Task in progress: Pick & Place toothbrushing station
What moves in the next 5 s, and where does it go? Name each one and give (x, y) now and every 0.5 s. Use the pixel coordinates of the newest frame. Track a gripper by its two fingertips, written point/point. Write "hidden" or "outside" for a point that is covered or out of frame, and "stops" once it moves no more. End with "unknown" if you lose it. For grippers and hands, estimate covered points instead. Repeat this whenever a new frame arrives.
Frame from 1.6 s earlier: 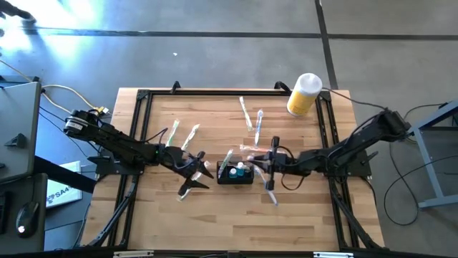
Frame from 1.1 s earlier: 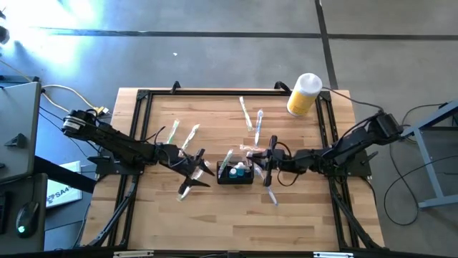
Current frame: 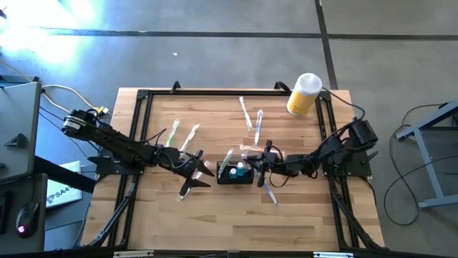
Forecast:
small clear bottle: (244, 159) (244, 160) (245, 162) (248, 166) (248, 171) stops
robot's left gripper: (214, 176)/(211, 186) (215, 175)/(212, 185) (215, 175)/(212, 185) (215, 176)/(212, 185) (214, 176)/(211, 186) (214, 176)/(211, 186) (215, 172)/(212, 181) (215, 161)/(215, 170) (213, 154)/(215, 163) (202, 141)/(206, 149) (187, 129)/(194, 133)
robot's right gripper: (243, 158)/(243, 158) (242, 158)/(242, 158) (244, 163)/(244, 160) (246, 167)/(248, 159) (247, 168)/(250, 158) (250, 170)/(253, 160) (258, 174)/(261, 163) (259, 176)/(262, 165) (258, 176)/(262, 165) (258, 162)/(263, 152) (256, 156)/(261, 147)

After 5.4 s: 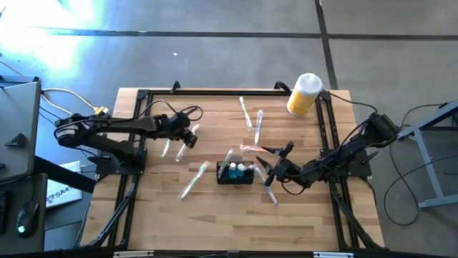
wrapped green toothbrush: (188, 143) (188, 143) (185, 145) (182, 148) (190, 147) (198, 158) (211, 158) (215, 157) (219, 157) (221, 160) (223, 165)
robot's left gripper: (186, 132)/(193, 136) (187, 135)/(193, 139) (186, 136)/(191, 139) (188, 141)/(188, 142) (197, 141)/(197, 141) (198, 155)/(198, 156) (211, 157)/(211, 157) (217, 151)/(217, 151) (221, 155)/(221, 155) (222, 160)/(222, 160) (221, 167)/(221, 167)
robot's right gripper: (256, 156)/(261, 148) (255, 161)/(259, 152) (256, 171)/(259, 162) (259, 180)/(261, 170) stops

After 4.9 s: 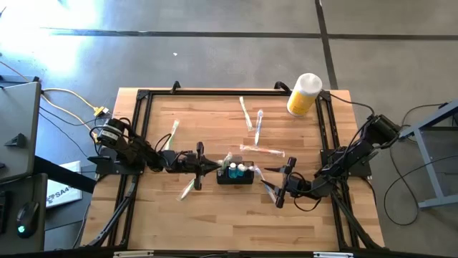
robot's left gripper: (221, 167)/(221, 167) (222, 165)/(222, 165) (222, 165)/(222, 165) (222, 161)/(222, 167) (219, 162)/(219, 169) (210, 176)/(210, 183) (195, 172)/(198, 177) (196, 171)/(199, 176) (197, 175)/(200, 179) (196, 177)/(196, 177) (194, 176)/(194, 176)

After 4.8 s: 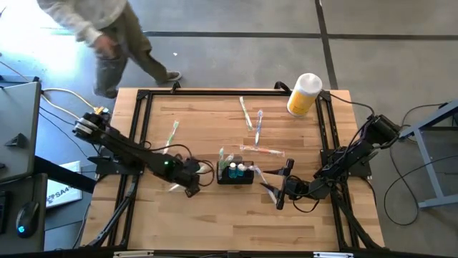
wrapped green toothbrush: (188, 178) (204, 186) (220, 193) (234, 190) (246, 184) (247, 183) (247, 182) (252, 182) (258, 182) (256, 176) (252, 168)
robot's left gripper: (193, 176)/(193, 176) (199, 181)/(199, 181) (217, 196)/(217, 196) (236, 191)/(236, 191) (245, 186)/(245, 186) (248, 185)/(248, 185) (248, 185)/(248, 185) (247, 180)/(247, 187) (243, 190)/(242, 198) (234, 177)/(235, 185) (227, 171)/(229, 178)
robot's right gripper: (260, 183)/(263, 172) (262, 187)/(264, 176) (264, 199)/(264, 187) (254, 194)/(255, 181) (247, 188)/(247, 176) (245, 188)/(245, 177) (245, 183)/(245, 183) (247, 186)/(246, 185) (262, 194)/(262, 193) (252, 175)/(252, 174) (249, 165)/(249, 165)

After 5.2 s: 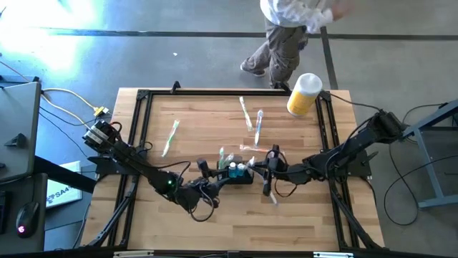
wrapped green toothbrush: (250, 166) (248, 167) (247, 170) (246, 171) (245, 171) (245, 171) (245, 171) (245, 172) (244, 176) (248, 164) (249, 160)
wrapped orange toothbrush: (262, 150) (262, 150) (262, 150) (262, 150) (262, 150) (262, 150) (262, 150) (260, 150) (260, 148) (267, 147) (271, 139)
robot's left gripper: (227, 171)/(229, 178) (223, 171)/(225, 179) (222, 176)/(223, 184) (222, 176)/(223, 184) (221, 178)/(222, 186) (221, 182)/(221, 190) (219, 178)/(219, 185) (219, 178)/(219, 186) (220, 182)/(220, 189) (221, 188)/(221, 196) (223, 182)/(223, 190)
robot's right gripper: (249, 165)/(249, 165) (245, 169)/(246, 169) (245, 173)/(246, 170) (246, 181)/(248, 170) (261, 185)/(263, 173) (272, 162)/(276, 153) (267, 153)/(270, 145) (266, 153)/(269, 145) (268, 152)/(268, 151) (272, 151)/(272, 151) (276, 138)/(276, 138)

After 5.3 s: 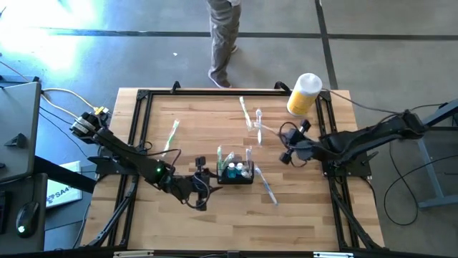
wrapped orange toothbrush: (273, 133) (265, 171) (253, 178) (246, 171) (244, 169) (241, 170) (232, 179) (224, 188) (227, 169) (227, 161) (227, 161)
robot's left gripper: (223, 178)/(223, 186) (230, 171)/(231, 180) (237, 174)/(237, 183) (241, 163)/(241, 173) (246, 165)/(246, 175) (246, 167)/(246, 171) (245, 172)/(245, 173) (228, 188)/(228, 188) (231, 167)/(232, 168) (227, 158)/(227, 159) (224, 157)/(224, 157)
robot's right gripper: (277, 135)/(277, 135) (269, 168)/(269, 168) (258, 175)/(258, 175) (254, 168)/(254, 168) (251, 164)/(251, 164) (249, 165)/(249, 165) (253, 164)/(255, 159) (266, 186)/(270, 174) (269, 192)/(272, 180) stops

